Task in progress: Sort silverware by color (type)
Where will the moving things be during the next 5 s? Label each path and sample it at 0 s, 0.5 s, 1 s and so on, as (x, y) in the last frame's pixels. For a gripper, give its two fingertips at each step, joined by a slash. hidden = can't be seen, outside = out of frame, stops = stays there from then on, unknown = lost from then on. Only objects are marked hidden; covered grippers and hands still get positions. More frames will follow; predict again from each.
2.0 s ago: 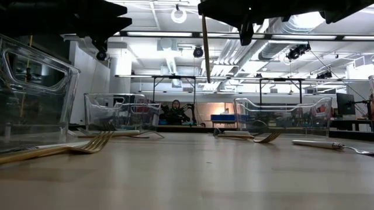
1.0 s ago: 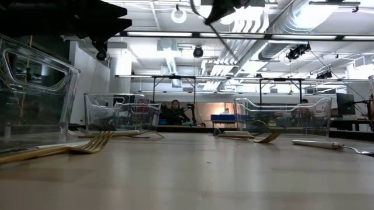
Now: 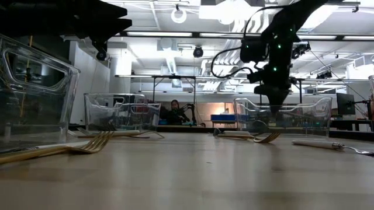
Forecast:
gold fork: (290, 119) (289, 125) (288, 132) stops
robot's right gripper: (274, 113)/(274, 113) (272, 117)/(273, 117) (267, 108)/(270, 107) (238, 66)/(241, 68) (217, 64)/(220, 69) (231, 106)/(237, 107) (239, 132)/(245, 130) (250, 136)/(256, 134) (244, 133)/(250, 132) (242, 134)/(249, 133) (245, 145)/(251, 143)

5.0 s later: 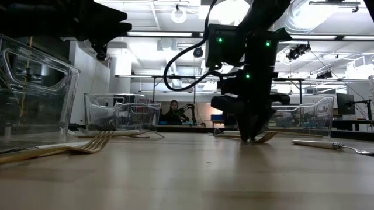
gold fork: (247, 137) (243, 137) (242, 137) (242, 137) (241, 137) (239, 131) (232, 111) (224, 80) (217, 49) (221, 40) (244, 62)
robot's left gripper: (132, 26)/(128, 17) (132, 26)/(128, 17) (132, 26)/(128, 18) (132, 28)/(128, 19) (132, 28)/(128, 19) (132, 28)/(128, 19) (132, 27)/(128, 18) (132, 18)/(128, 9) (136, 21)/(132, 13) (149, 22)/(146, 16) (152, 19)/(150, 15)
robot's right gripper: (245, 145)/(251, 143) (249, 144)/(249, 144) (249, 144)/(250, 144) (250, 145)/(250, 145) (250, 145)/(250, 145) (248, 141)/(248, 141) (256, 118)/(256, 118) (215, 46)/(215, 46) (211, 44)/(211, 44) (215, 52)/(216, 52) (261, 74)/(261, 74)

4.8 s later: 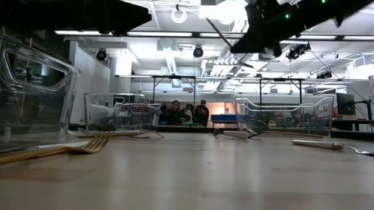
gold fork: (229, 44) (267, 89) (283, 117) (283, 129) (283, 132) stops
robot's left gripper: (152, 16)/(149, 12) (152, 19)/(150, 15) (152, 19)/(150, 15) (152, 19)/(150, 15) (152, 24)/(149, 21) (153, 42)/(153, 37) (158, 93)/(161, 93) (162, 118)/(162, 118) (156, 125)/(156, 125) (157, 132)/(157, 132) (173, 119)/(173, 119)
robot's right gripper: (232, 52)/(232, 52) (288, 97)/(288, 97) (294, 119)/(294, 119) (290, 126)/(291, 125) (279, 106)/(281, 103) (221, 20)/(221, 28) (208, 33)/(210, 40) (207, 25)/(209, 33) stops

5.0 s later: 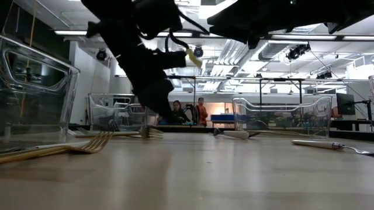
robot's left gripper: (173, 119)/(173, 119) (157, 114)/(157, 114) (155, 129)/(155, 129) (171, 129)/(171, 129) (170, 122)/(170, 122) (164, 98)/(164, 98) (137, 64)/(137, 64) (142, 87)/(141, 84) (145, 126)/(144, 126) (144, 137)/(143, 139) (142, 145)/(141, 146)

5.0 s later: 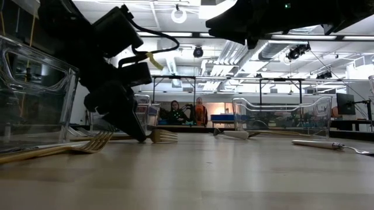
gold fork: (127, 138) (121, 134) (133, 63) (158, 39) (175, 41) (176, 42) (178, 43) (186, 50) (213, 59) (224, 58) (224, 56)
robot's left gripper: (142, 145)/(141, 146) (139, 138)/(139, 138) (151, 58)/(151, 58) (179, 32)/(180, 31) (189, 30)/(189, 30) (190, 31)/(190, 31) (191, 33)/(191, 33) (189, 36)/(190, 35) (157, 36)/(158, 33) (134, 22)/(134, 17) (134, 24)/(134, 18)
robot's right gripper: (206, 25)/(209, 32) (206, 25)/(209, 32) (206, 28)/(209, 35) (206, 12)/(206, 24) (204, 7)/(204, 21) (199, 6)/(199, 20) (199, 12)/(199, 15) (199, 13)/(199, 13) (219, 27)/(219, 27) (229, 24)/(229, 24) (229, 22)/(229, 22)

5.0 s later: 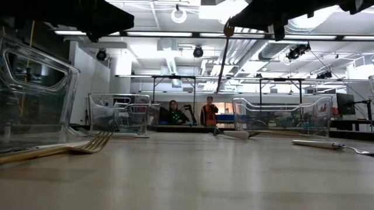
gold fork: (224, 56) (255, 72) (279, 90) (279, 115) (280, 120) (282, 125) (283, 130) stops
robot's right gripper: (229, 22)/(229, 22) (237, 23)/(237, 23) (260, 80)/(260, 80) (258, 109)/(258, 109) (257, 111)/(258, 111) (257, 111)/(258, 111) (260, 108)/(264, 104) (241, 58)/(246, 58) (233, 51)/(236, 57) (219, 23)/(219, 35) (219, 21)/(218, 33)

